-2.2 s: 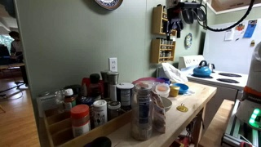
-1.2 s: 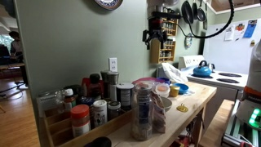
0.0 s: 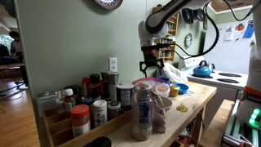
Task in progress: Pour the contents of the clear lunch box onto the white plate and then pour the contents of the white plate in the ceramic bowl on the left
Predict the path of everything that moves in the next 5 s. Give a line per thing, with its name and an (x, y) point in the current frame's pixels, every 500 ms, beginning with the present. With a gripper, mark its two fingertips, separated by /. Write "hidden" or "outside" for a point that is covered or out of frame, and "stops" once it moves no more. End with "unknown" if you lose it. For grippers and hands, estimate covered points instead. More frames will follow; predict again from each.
clear plastic lunch box: (162, 90) (162, 90) (163, 90) (163, 90) (163, 88) (158, 82) (149, 76) (145, 76) (139, 79) stops
gripper: (160, 75)/(147, 78) (160, 86)/(147, 87) (163, 88)/(150, 89) (160, 89)/(155, 89) (158, 89)/(157, 89) (153, 80)/(151, 80) (142, 72)/(140, 72) (140, 73)/(138, 72) (136, 75)/(134, 74) (134, 75)/(133, 74) (135, 74)/(134, 73)

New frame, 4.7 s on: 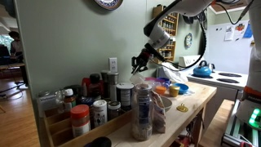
clear plastic lunch box: (137, 79) (137, 79) (136, 78) (136, 75) (136, 72) (137, 71) (138, 68) (140, 68) (141, 68) (140, 67) (138, 67)
gripper: (134, 75)/(133, 74) (136, 74)/(135, 73) (135, 74)/(134, 73) (137, 71)/(137, 69) (139, 67)/(140, 65) (139, 65)/(140, 63) (140, 64)/(140, 62) (144, 63)/(144, 61) (145, 63)/(146, 62) (143, 63)/(144, 61) (142, 62)/(143, 61)

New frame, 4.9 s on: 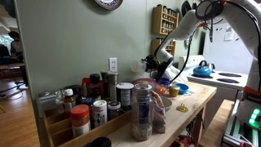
clear plastic lunch box: (138, 67) (138, 67) (139, 68) (138, 69) (139, 70) (135, 72) (133, 77) (131, 82) (129, 87) hidden hidden
gripper: (142, 62)/(143, 61) (142, 62)/(143, 61) (142, 63)/(143, 61) (141, 65)/(141, 64) (139, 65)/(139, 64) (135, 67)/(135, 66) (130, 72)/(129, 71) (132, 80)/(130, 80) (128, 83)/(127, 83) (126, 87)/(123, 87) (130, 81)/(122, 81)

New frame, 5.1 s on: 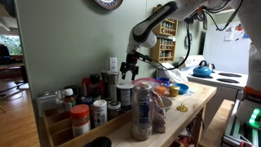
gripper: (133, 80)/(124, 80) (147, 88)/(140, 88) (153, 92)/(146, 91) (155, 92)/(147, 91) (156, 93)/(148, 92) (156, 95)/(149, 93) (156, 96)/(151, 95) (153, 96)/(153, 95) (153, 93)/(152, 93) (151, 89)/(151, 89) (156, 83)/(156, 83)

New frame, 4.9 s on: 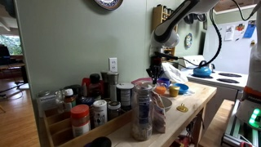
small white plate: (148, 86) (151, 84) (159, 83) (162, 84) (163, 86) (165, 85) (166, 84) (166, 82) (170, 80) stops
gripper: (155, 84)/(155, 84) (158, 82)/(157, 82) (164, 79)/(163, 79) (166, 77)/(166, 77) (165, 79)/(165, 79) (167, 77)/(166, 77) (167, 75)/(167, 75) (167, 74)/(167, 75) (170, 71)/(170, 72) (168, 71)/(168, 72) (169, 72)/(169, 73)

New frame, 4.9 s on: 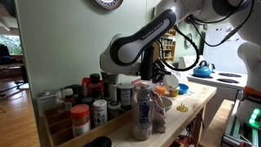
small white plate: (171, 81) (169, 80) (167, 78) (164, 77) (158, 78) (154, 81) (152, 83) (148, 86) hidden hidden hidden
gripper: (169, 73)/(169, 73) (167, 71)/(166, 72) (166, 69)/(166, 70) (163, 67)/(163, 67) (157, 69)/(156, 69) (156, 74)/(155, 74) (155, 75)/(154, 75) (151, 79)/(151, 79) (150, 88)/(150, 88) (155, 84)/(148, 87) (157, 72)/(143, 73)

